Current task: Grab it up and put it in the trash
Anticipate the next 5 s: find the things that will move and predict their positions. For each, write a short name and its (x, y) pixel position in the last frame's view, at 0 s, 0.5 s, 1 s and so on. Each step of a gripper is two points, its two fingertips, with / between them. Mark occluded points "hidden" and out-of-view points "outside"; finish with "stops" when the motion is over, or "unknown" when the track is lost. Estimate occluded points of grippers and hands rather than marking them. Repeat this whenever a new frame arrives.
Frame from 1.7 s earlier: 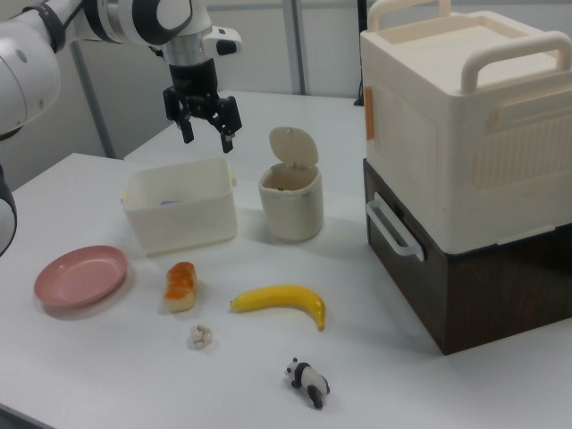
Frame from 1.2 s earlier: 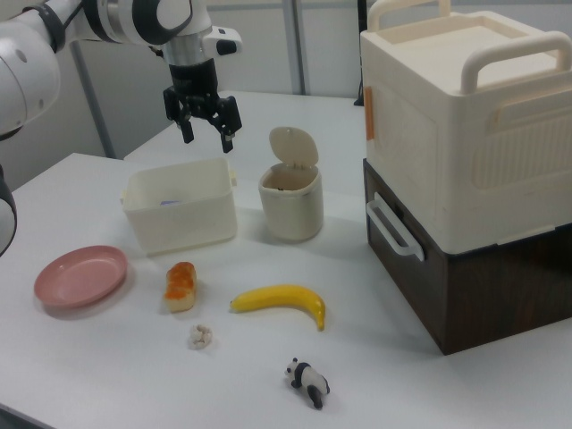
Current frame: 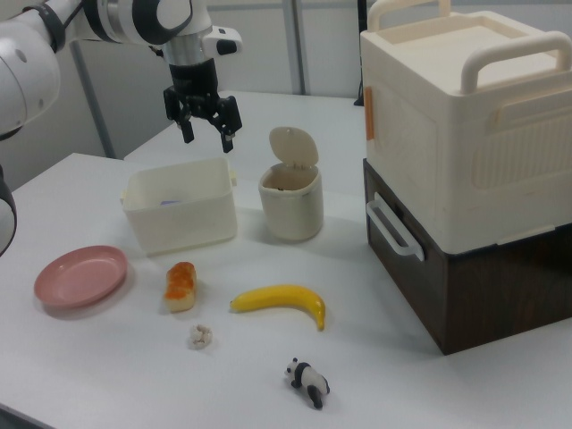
gripper: (228, 150)/(192, 142) (227, 149)/(191, 141) (224, 148)/(187, 142) (218, 148)/(179, 143) (201, 182)/(163, 178) (194, 224)/(158, 222) (203, 264)/(168, 265) (205, 289)/(169, 293) (204, 301)/(170, 306) (212, 316)/(177, 325) (218, 325)/(185, 333)

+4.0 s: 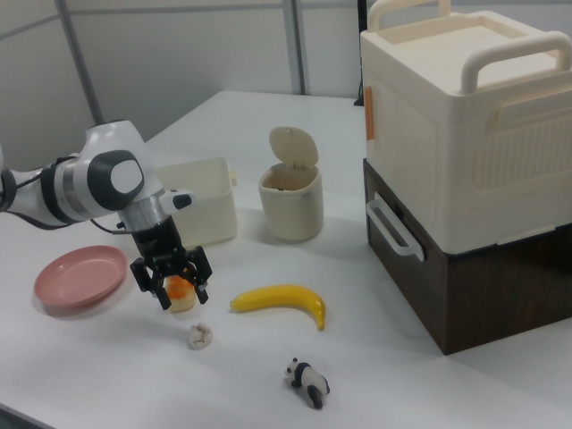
crumpled white paper ball: (200, 336) (201, 336) (201, 337) (202, 337) (209, 315) (220, 258) (232, 192) (248, 165) (266, 162) (277, 160) hidden
gripper: (204, 301)/(170, 307) (212, 317)/(177, 325) (218, 325)/(185, 333) (209, 332)/(198, 335) (209, 323)/(204, 324) (214, 231)/(208, 231) (226, 167)/(222, 166) (254, 157)/(251, 156) (275, 149)/(272, 147) (280, 158)/(276, 157) (284, 161)/(271, 156)

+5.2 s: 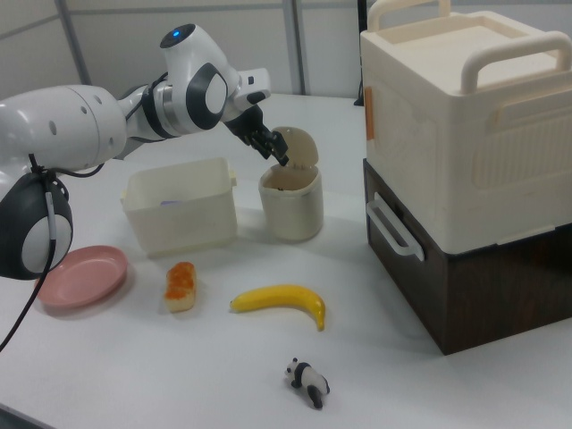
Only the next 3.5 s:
gripper: (285, 162)/(269, 156) (286, 156)/(269, 150) (261, 151)/(243, 145) (218, 134)/(196, 129) (213, 153)/(189, 147) (213, 156)/(178, 147) (208, 153)/(173, 144) (207, 155)/(171, 145)

